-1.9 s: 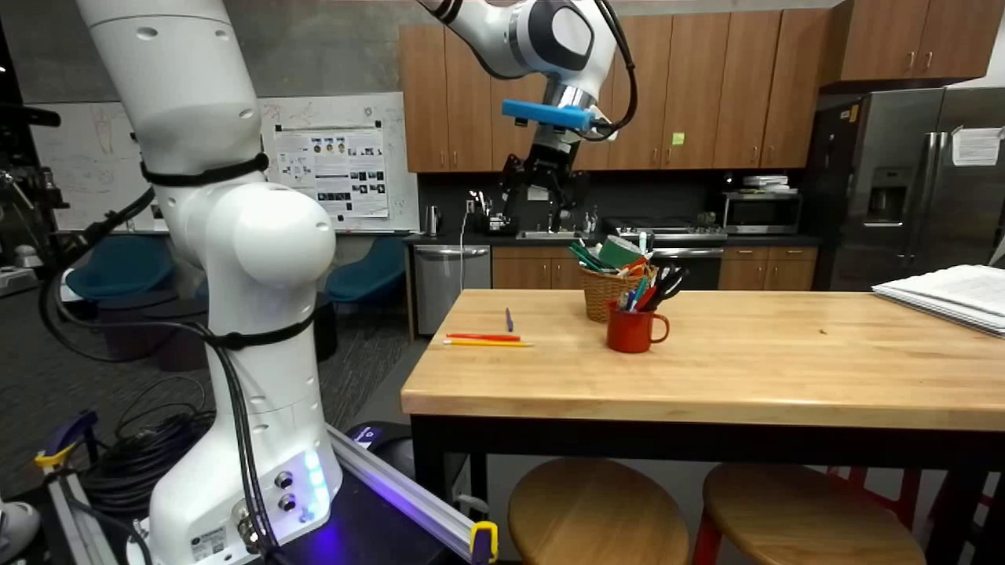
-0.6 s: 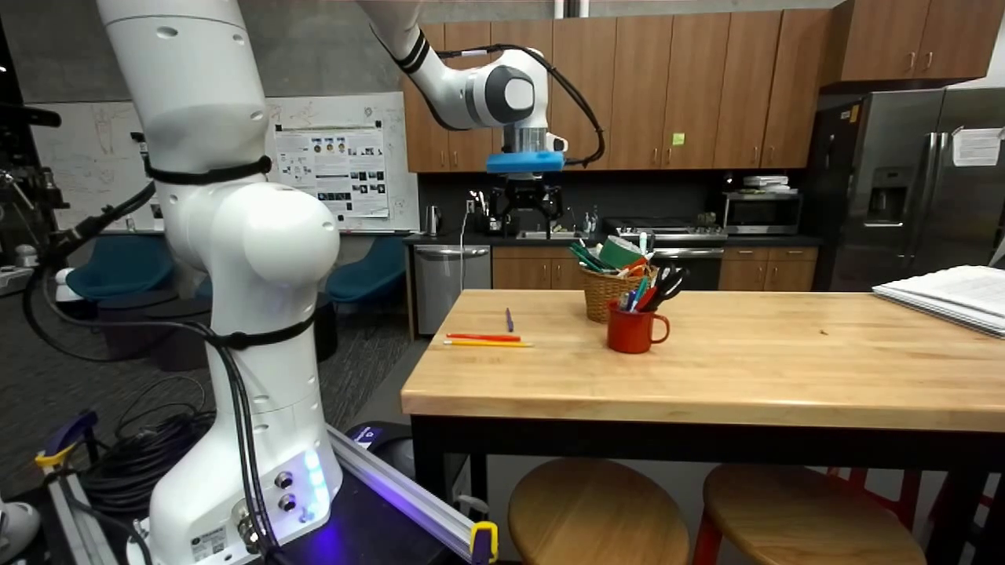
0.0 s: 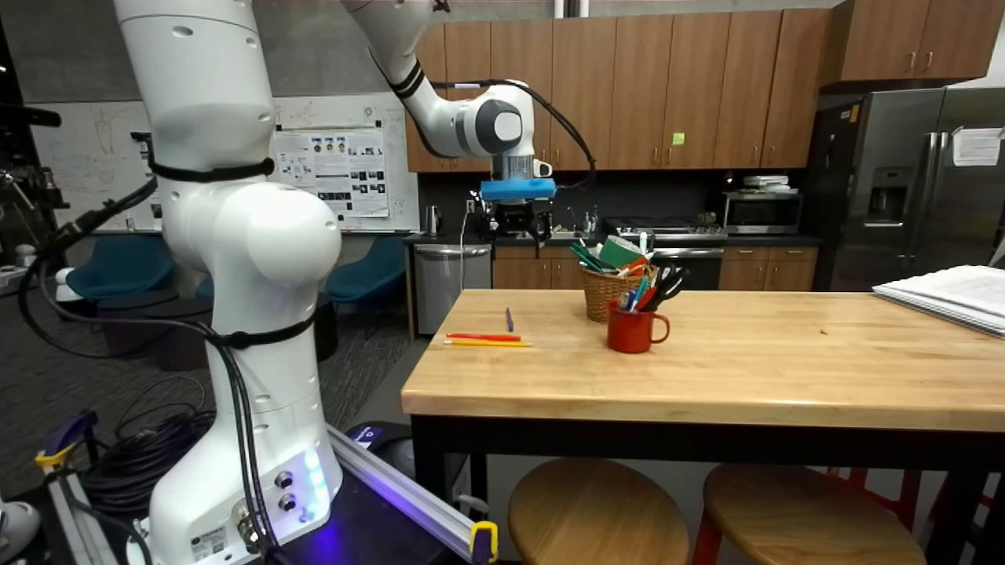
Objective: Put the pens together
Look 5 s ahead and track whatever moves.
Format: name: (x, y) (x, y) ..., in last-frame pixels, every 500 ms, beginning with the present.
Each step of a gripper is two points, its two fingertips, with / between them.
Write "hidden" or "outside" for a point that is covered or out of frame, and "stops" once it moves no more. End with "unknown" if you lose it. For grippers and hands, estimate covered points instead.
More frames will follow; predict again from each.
gripper: (535, 259)/(496, 261) (537, 277)/(499, 280) (532, 288)/(495, 292) (525, 301)/(488, 304) (527, 311)/(490, 314) (532, 313)/(495, 316) (530, 315)/(494, 318) (521, 320)/(491, 322) (506, 322)/(500, 322) stops

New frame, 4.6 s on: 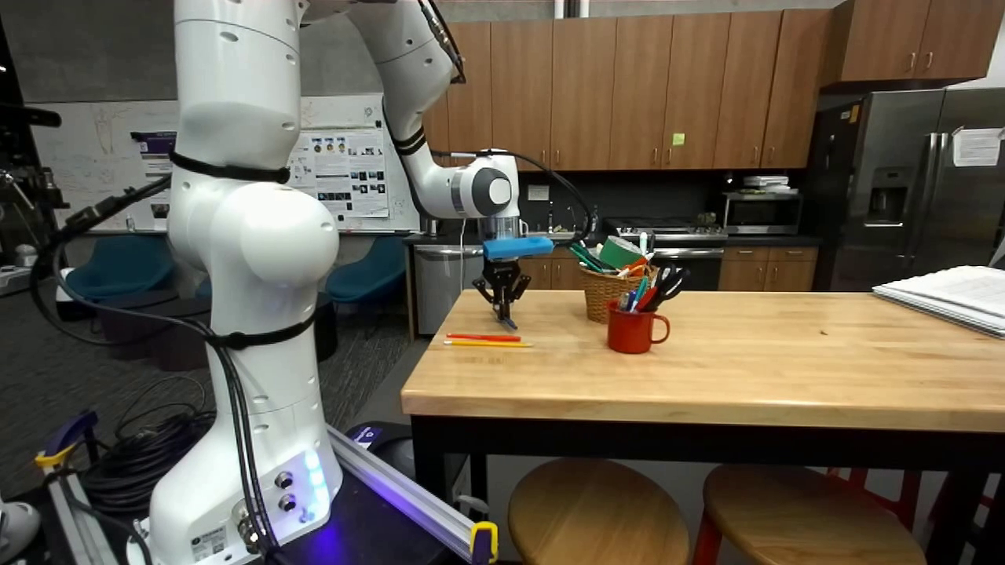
blue pen: (504, 320) (506, 319) (504, 321) (499, 325) (494, 327) (489, 330) (486, 332) (484, 334) stops
gripper: (506, 319)/(502, 320) (506, 320)/(503, 321) (504, 323)/(502, 324) (500, 326)/(499, 327) (494, 329)/(493, 330) (489, 331)/(489, 332) (486, 333)/(485, 334) (485, 334)/(485, 335) (483, 337)/(483, 338) stops

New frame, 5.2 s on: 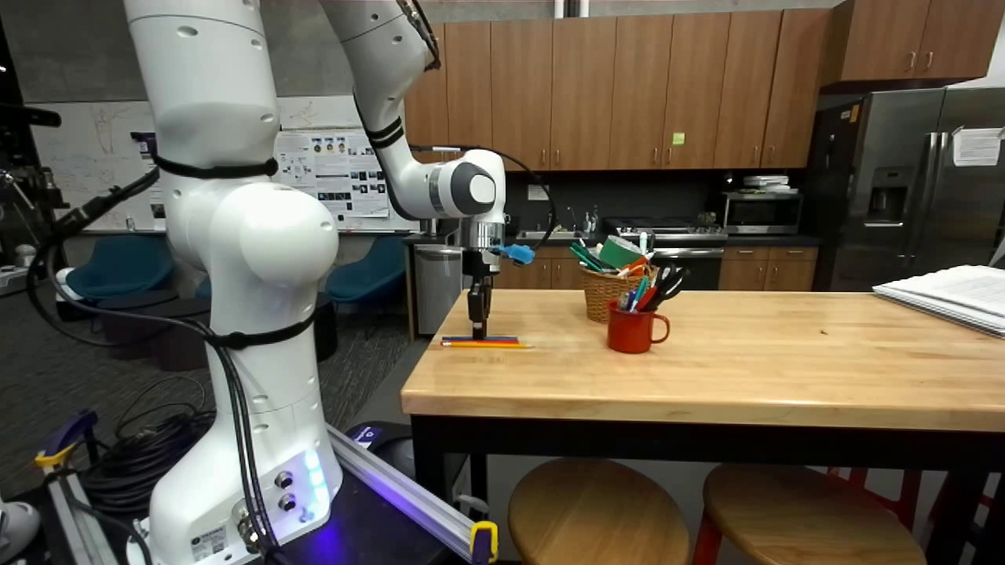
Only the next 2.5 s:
gripper: (481, 338)/(479, 341) (488, 325)/(479, 332) (499, 307)/(475, 316) (506, 301)/(470, 307) stops

